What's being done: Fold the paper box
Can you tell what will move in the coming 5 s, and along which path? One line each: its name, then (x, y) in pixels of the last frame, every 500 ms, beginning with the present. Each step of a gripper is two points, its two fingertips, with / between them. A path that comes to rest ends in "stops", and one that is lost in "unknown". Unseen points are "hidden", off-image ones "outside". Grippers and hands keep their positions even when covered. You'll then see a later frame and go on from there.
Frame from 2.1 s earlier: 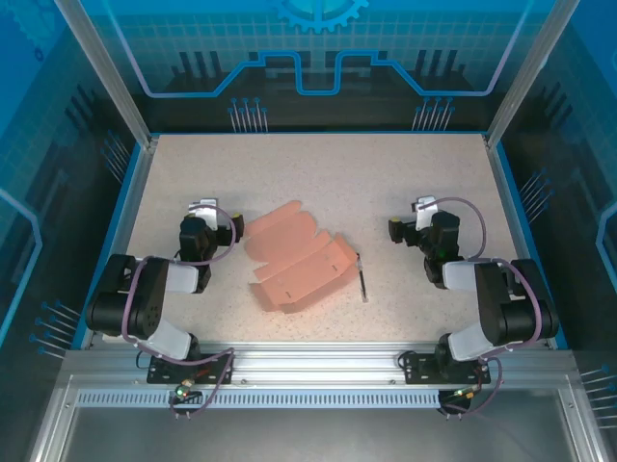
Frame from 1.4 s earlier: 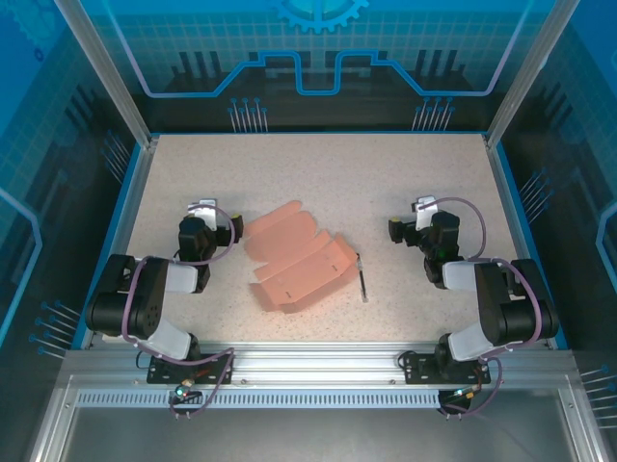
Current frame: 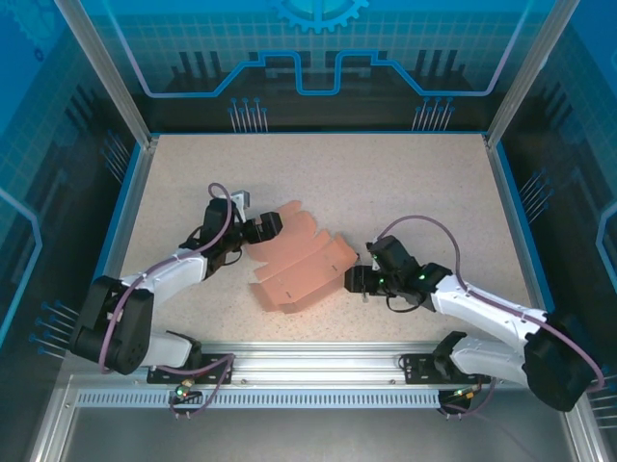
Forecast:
pink paper box: (298, 258) (298, 258) (298, 258) (296, 239) (314, 223) (315, 217) (308, 219) (307, 221) (305, 219) (306, 217) (310, 215)
robot's left gripper: (252, 226)/(278, 220) (253, 224)/(279, 219) (253, 220)/(280, 215) (248, 206)/(275, 202) (260, 158)/(287, 173) (292, 164)/(301, 207) (315, 182)/(316, 219) (321, 187)/(322, 196) (301, 186)/(302, 187) (294, 177)/(294, 178) (294, 173)/(295, 179)
robot's right gripper: (349, 280)/(368, 281) (342, 277)/(358, 280) (339, 270)/(349, 272) (340, 247)/(340, 247) (353, 205)/(353, 205) (351, 187)/(351, 187) (347, 187)/(347, 187) (347, 190)/(347, 190) (348, 189)/(358, 172) (351, 203)/(356, 184) (352, 197)/(352, 197)

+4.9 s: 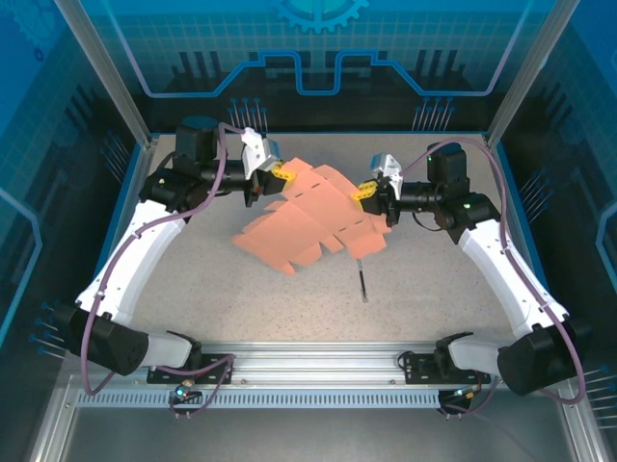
pink paper box: (309, 216) (311, 210) (310, 206) (307, 206) (307, 212) (312, 218) (314, 229) (315, 234) (317, 234) (316, 236) (312, 238)
robot's left gripper: (295, 176)/(295, 176) (293, 174)/(298, 196) (300, 186)/(300, 186) (299, 179)/(300, 179) (299, 179)/(299, 179) (300, 190)/(301, 191) (280, 198)/(294, 198) (276, 211)/(292, 212) (306, 237)/(315, 238) (314, 238)/(318, 238) (315, 236)/(318, 236)
robot's right gripper: (352, 196)/(352, 196) (356, 196)/(356, 195) (358, 188)/(358, 188) (350, 173)/(350, 173) (345, 173)/(345, 172) (349, 186)/(349, 185) (343, 204)/(344, 204) (344, 200)/(344, 200) (346, 204)/(346, 204) stops

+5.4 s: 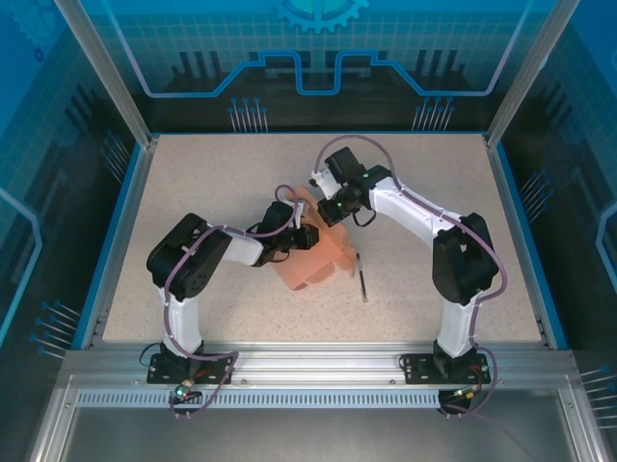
robot's left gripper: (315, 235)/(318, 235) (312, 234)/(318, 234) (288, 222)/(301, 220) (255, 222)/(269, 217) (251, 221)/(266, 216) (264, 218)/(280, 216) (286, 217)/(303, 222) (287, 214)/(306, 221) (285, 210)/(305, 217) (298, 220)/(312, 225) (301, 221)/(314, 228)
robot's right gripper: (324, 216)/(324, 216) (330, 210)/(330, 210) (336, 200)/(336, 200) (331, 200)/(331, 200) (328, 200)/(328, 199) (331, 203)/(331, 203) (342, 200)/(342, 200) stops

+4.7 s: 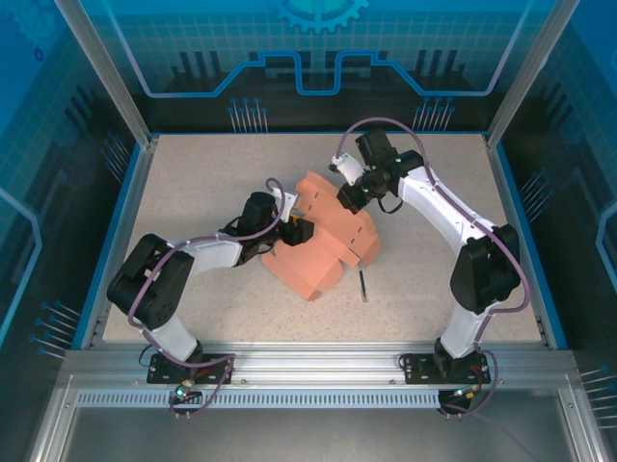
robot's left gripper: (300, 220)/(313, 226) (300, 222)/(314, 229) (303, 227)/(316, 236) (305, 226)/(319, 236) (297, 206)/(312, 215) (302, 186)/(316, 193) (296, 182)/(310, 184) (304, 172)/(315, 174) (316, 189)/(324, 191) (305, 191)/(317, 195) (249, 200)/(266, 196)

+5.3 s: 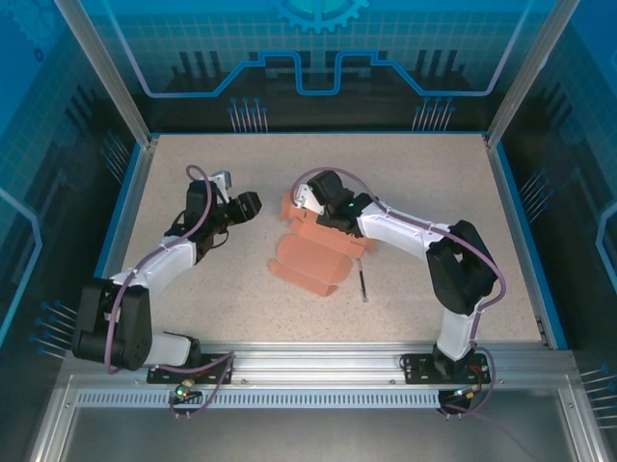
robot's left gripper: (239, 204)/(256, 199) (243, 206)/(260, 200) (243, 205)/(260, 199) (246, 208)/(262, 202) (262, 207)/(276, 203) (274, 220)/(286, 217) (280, 219)/(292, 217) (286, 217)/(299, 218) (285, 221)/(298, 222) (287, 220)/(302, 223) (289, 214)/(304, 218)

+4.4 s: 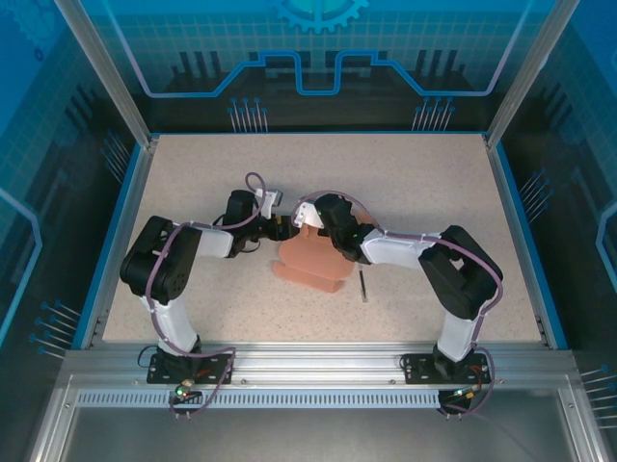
pink paper box: (323, 244) (322, 242) (322, 242) (323, 242) (323, 244) (320, 247) (317, 248) (315, 248) (313, 247) (312, 250) (310, 252)
robot's left gripper: (287, 222)/(301, 224) (289, 213)/(304, 218) (290, 213)/(307, 220) (288, 213)/(307, 220) (291, 215)/(311, 224) (292, 214)/(307, 220) (297, 214)/(305, 217) (299, 213)/(304, 214) (299, 212)/(304, 213) (290, 215)/(303, 218) (287, 223)/(299, 226)

